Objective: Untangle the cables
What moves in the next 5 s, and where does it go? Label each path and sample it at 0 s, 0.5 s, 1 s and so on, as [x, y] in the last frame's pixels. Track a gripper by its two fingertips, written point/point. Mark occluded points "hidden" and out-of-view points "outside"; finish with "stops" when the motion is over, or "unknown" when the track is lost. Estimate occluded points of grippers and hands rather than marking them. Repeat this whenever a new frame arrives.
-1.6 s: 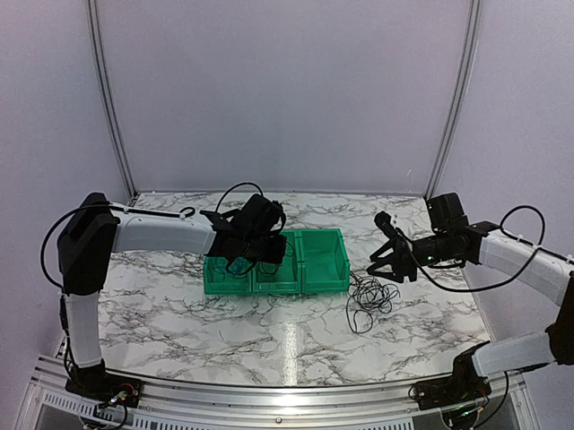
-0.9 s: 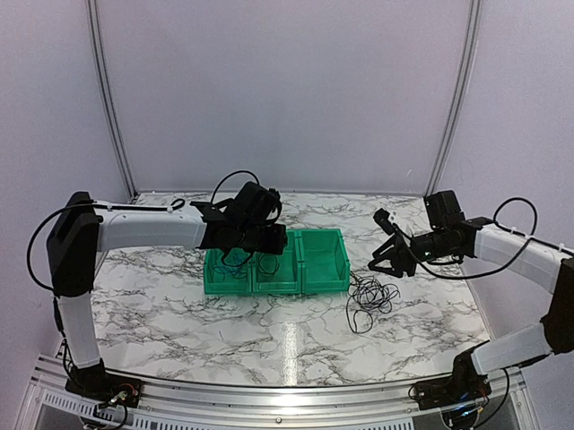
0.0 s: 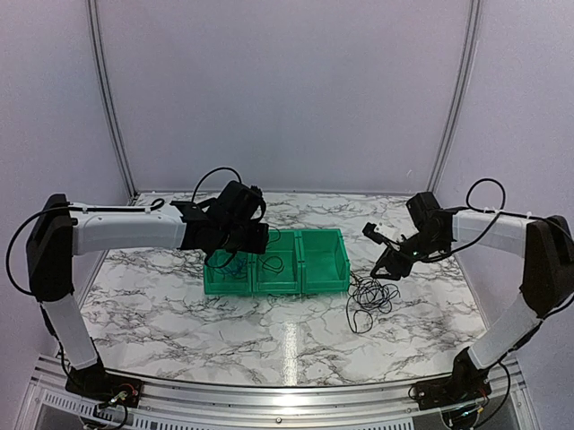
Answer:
long black cable: [369, 298] [369, 298] [369, 298] [369, 298] [369, 296] [369, 295] [373, 287] [387, 273] [405, 246] [403, 212] [421, 167]
short black cable: [370, 300] [370, 300] [370, 300] [370, 300] [370, 300] [370, 300] [372, 302] [383, 307] [401, 301] [386, 279] [389, 259]
dark coiled cable: [372, 297] [372, 297] [372, 297] [372, 297] [372, 297] [372, 297] [375, 299] [386, 305] [403, 301] [387, 279] [389, 260]
robot's left gripper: [247, 236]/[266, 239] [251, 240]/[269, 243] [264, 241]/[282, 244] [284, 240]/[302, 243] [310, 249]/[327, 252] [320, 249]/[337, 252] [367, 259]/[383, 265] [390, 279]/[390, 279] [401, 297]/[406, 299] [390, 312]/[394, 314] [390, 316]/[391, 316]
robot's right gripper: [372, 275]/[378, 265] [369, 276]/[373, 270] [367, 279]/[371, 271] [367, 276]/[368, 272] [366, 278]/[369, 270] [367, 277]/[367, 277] [378, 243]/[378, 243] [399, 191]/[399, 191] [426, 122]/[426, 122] [433, 106]/[433, 106] [476, 36]/[476, 36]

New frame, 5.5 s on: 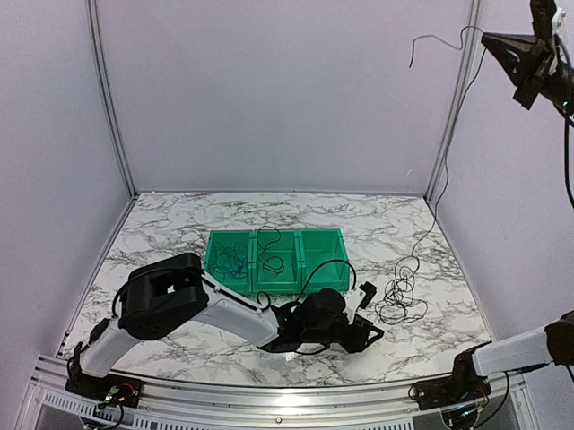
long black cable: [434, 193] [391, 259] [384, 274] [379, 287] [374, 297] [363, 294] [335, 268] [301, 233] [289, 206] [295, 186] [285, 174]
short black cable: [399, 299] [397, 321] [397, 322] [397, 322] [397, 322] [397, 325] [398, 328] [399, 327] [400, 328] [398, 326] [375, 322]
dark coiled cable: [400, 303] [399, 322] [399, 322] [399, 322] [399, 323] [400, 326] [401, 329] [404, 328] [405, 329] [402, 327] [376, 322]
robot's left gripper: [371, 327]/[382, 335] [349, 285]/[370, 303] [357, 232]/[383, 245] [368, 255]/[369, 255] [361, 253]/[361, 253] [339, 245]/[339, 245] [300, 208]/[300, 208] [253, 149]/[253, 149] [213, 70]/[213, 70] [237, 65]/[237, 65] outside
robot's right gripper: [479, 38]/[479, 38] [417, 151]/[417, 151] [407, 169]/[407, 169] [392, 192]/[392, 192] [382, 250]/[389, 232] [382, 321]/[383, 299] [379, 320]/[380, 313] [376, 318]/[377, 304] [381, 316]/[384, 301] [384, 308]/[386, 286] [384, 317]/[386, 296]

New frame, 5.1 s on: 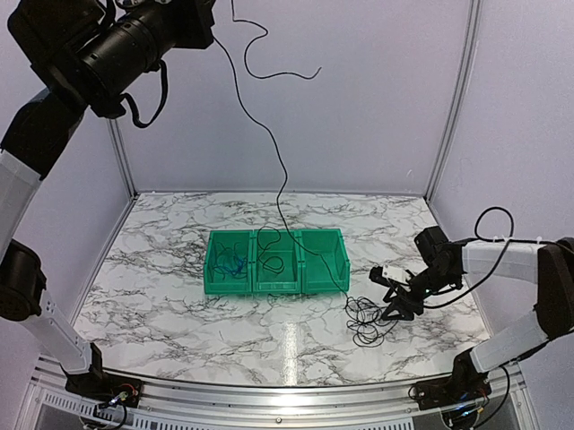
long black cable: [283, 170] [278, 175] [274, 180] [258, 159] [238, 130] [228, 127] [249, 142] [255, 164] [275, 177] [279, 185] [278, 195]
short black cable: [368, 321] [358, 321] [348, 321] [360, 317] [378, 312] [385, 310] stops
dark coiled cable: [369, 321] [359, 321] [349, 321] [361, 317] [378, 312] [385, 310] stops
robot's left gripper: outside [236, 15]/[236, 15] [233, 35]/[233, 35] [218, 16]/[219, 16] [208, 1]/[208, 1] [200, 1]/[200, 1] [218, 20]/[218, 20] [252, 56]/[252, 56] [257, 71]/[257, 71] [259, 87]/[259, 87] [247, 61]/[247, 61]
robot's right gripper: [383, 317]/[386, 301] [375, 289]/[379, 266] [341, 320]/[341, 296] [346, 310]/[346, 310] [384, 303]/[385, 301] [385, 305]/[389, 295] [381, 289]/[389, 268] stops

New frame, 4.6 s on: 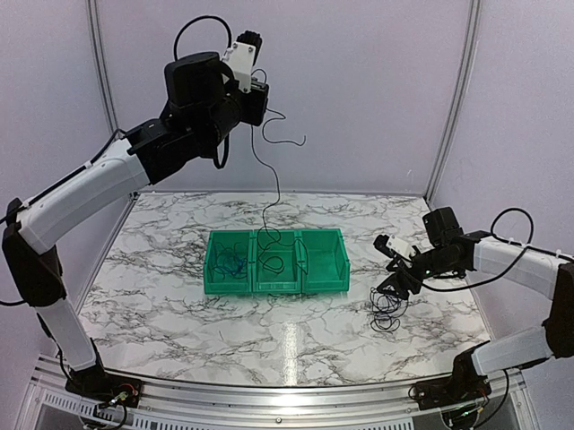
long black cable: [277, 185] [279, 200] [280, 214] [279, 229] [277, 246] [278, 259] [280, 264] [277, 263] stops
robot's left gripper: [254, 83]/[254, 83] [248, 61]/[248, 61] [265, 120]/[265, 120] [272, 162]/[272, 162] [258, 207]/[258, 207] [272, 227]/[272, 227] [284, 246]/[284, 246] [276, 253]/[277, 253] [264, 224]/[281, 229] [265, 229]/[275, 232] [261, 233]/[279, 238]
robot's right gripper: [379, 289]/[388, 269] [378, 291]/[388, 271] [377, 293]/[387, 274] [377, 296]/[386, 276] [376, 300]/[385, 280] [376, 300]/[385, 281] [376, 301]/[385, 281] [376, 302]/[384, 282] [375, 302]/[384, 282] [378, 291]/[387, 270] [390, 280]/[399, 262]

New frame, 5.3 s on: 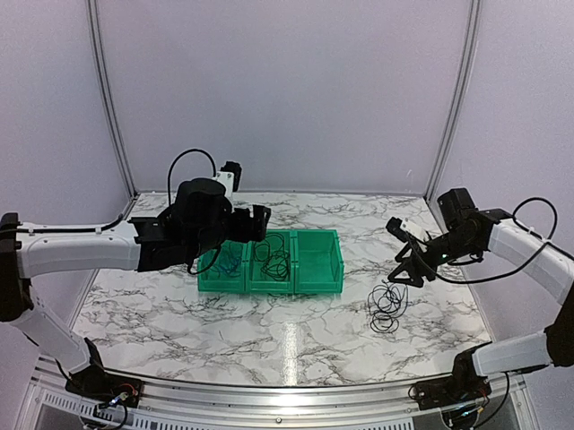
short black cable: [387, 308] [386, 310] [386, 312] [385, 313] [378, 311] [369, 304] [366, 304] [338, 322] [287, 304] [200, 239] [242, 258]
dark coiled cable: [387, 307] [387, 308] [387, 309] [387, 310] [383, 307] [374, 304] [370, 306] [359, 315] [350, 315] [364, 306] [368, 305]
robot's left gripper: [232, 208]/[269, 213] [302, 234]/[323, 252] [307, 264]/[326, 279] [306, 265]/[325, 279] [306, 264]/[325, 278] [338, 272]/[357, 286] [356, 272]/[368, 280] [334, 290]/[335, 290] [282, 292]/[282, 292] [186, 209]/[186, 209] [236, 240]/[236, 240]
robot's right gripper: [390, 278]/[397, 260] [391, 248]/[395, 231] [392, 292]/[396, 285] [377, 301]/[380, 287] [371, 293]/[371, 293] [374, 263]/[374, 263] [372, 268]/[372, 268] [359, 301]/[362, 284] [341, 320]/[343, 311] [362, 301]/[362, 301] [365, 270]/[369, 250]

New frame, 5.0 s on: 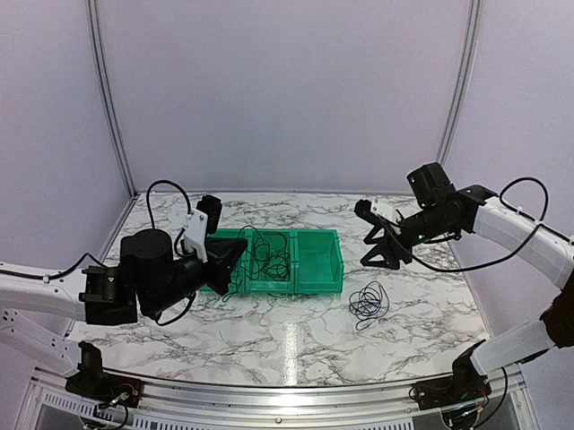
short black cable: [247, 261] [290, 248] [295, 236] [298, 226] [299, 225] [288, 222] [269, 209] [272, 218] [282, 231] [258, 227] [251, 247]
robot's left gripper: [245, 243]/[245, 244] [291, 227]/[291, 227] [304, 194]/[304, 194] [306, 192]/[306, 192] [306, 189]/[307, 189] [263, 187]/[264, 187] [197, 179]/[197, 179] [196, 196]/[196, 197] [256, 200]/[257, 200] [229, 186]/[229, 186] [239, 202]/[239, 202]
robot's right gripper: [362, 263]/[365, 243] [328, 263]/[327, 244] [317, 258]/[316, 238] [307, 262]/[301, 245] [302, 250]/[301, 249] [321, 252]/[321, 252] [352, 236]/[352, 236] [355, 233]/[355, 233] [324, 248]/[324, 248] [281, 249]/[283, 248] [296, 240]/[301, 234]

